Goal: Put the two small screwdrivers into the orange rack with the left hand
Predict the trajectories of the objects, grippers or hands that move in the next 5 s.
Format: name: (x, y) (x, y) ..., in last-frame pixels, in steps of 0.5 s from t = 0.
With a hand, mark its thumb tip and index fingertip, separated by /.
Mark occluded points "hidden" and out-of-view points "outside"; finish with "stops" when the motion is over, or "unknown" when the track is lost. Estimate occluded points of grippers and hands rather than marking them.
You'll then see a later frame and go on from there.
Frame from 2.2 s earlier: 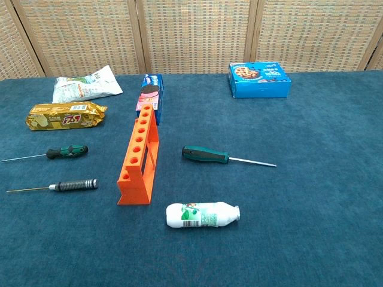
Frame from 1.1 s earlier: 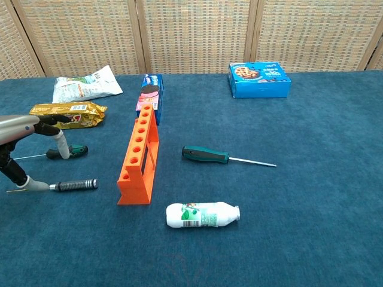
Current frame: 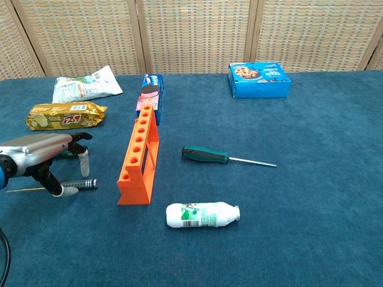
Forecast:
black and silver screwdriver: (65, 187) (65, 187) (61, 161) (60, 90) (107, 57) (127, 75) (132, 81) (135, 82) (139, 87) (141, 103) (140, 122)
robot hand: (77, 191)/(86, 175) (83, 193)/(87, 182) (75, 164)/(77, 152) (71, 83)/(69, 66) (113, 41)/(107, 23) (133, 59)/(127, 41) (138, 65)/(132, 47) (141, 67)/(135, 49) (146, 71)/(140, 54) (148, 88)/(143, 71) (146, 107)/(142, 90)

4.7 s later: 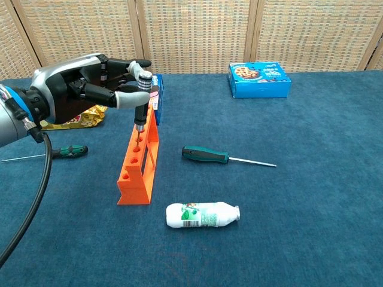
black and silver screwdriver: (141, 112) (139, 128) (136, 133) (136, 134) (137, 136) (137, 138) (133, 135) stops
robot hand: (148, 97)/(143, 80) (144, 114)/(141, 96) (141, 120)/(137, 102) (141, 121)/(138, 103) (142, 123)/(139, 106) (142, 127)/(141, 105) (128, 122)/(146, 85) (86, 60)/(130, 63) (83, 37)/(139, 61) (104, 51)/(156, 79) (104, 68)/(155, 98)

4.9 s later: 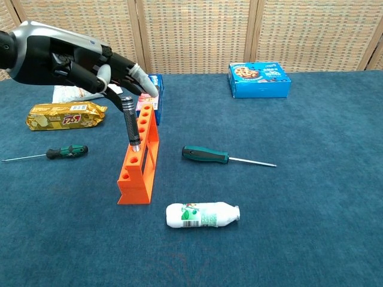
robot hand: (105, 66)/(156, 95) (99, 76)/(150, 108) (94, 81)/(146, 116) (91, 76)/(144, 112) (89, 76)/(142, 114) (86, 50)/(134, 68) (69, 75)/(102, 65) (53, 136)/(67, 107) (63, 144)/(68, 123) (67, 149)/(70, 132) (70, 153)/(70, 137)

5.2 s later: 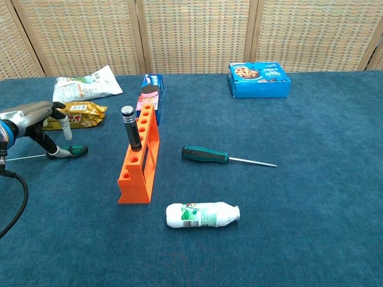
small green and black screwdriver: (58, 154) (58, 154) (58, 153) (59, 146) (58, 97) (77, 38) (110, 24) (125, 38) (133, 45) (137, 51) (136, 54)
robot hand: (71, 154)/(69, 139) (69, 158)/(70, 145) (69, 157)/(68, 147) (68, 148)/(68, 139) (64, 97)/(62, 86) (78, 30)/(73, 22) (108, 8)/(103, 6) (124, 26)/(120, 19) (133, 36)/(128, 30) (138, 42)/(133, 35) (137, 46)/(132, 38)

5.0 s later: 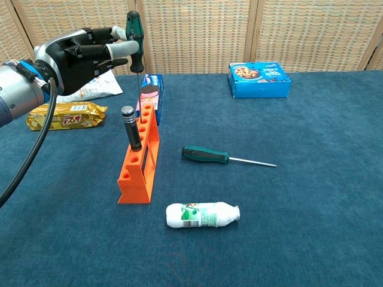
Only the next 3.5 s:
small green and black screwdriver: (136, 54) (139, 66) (140, 86) (140, 96) (140, 102) (141, 104) (141, 106) (142, 109)
robot hand: (137, 46)/(132, 38) (141, 60)/(136, 51) (142, 80)/(137, 71) (140, 90)/(136, 80) (140, 96)/(136, 85) (139, 98)/(136, 86) (136, 96)/(136, 81) (133, 90)/(138, 72)

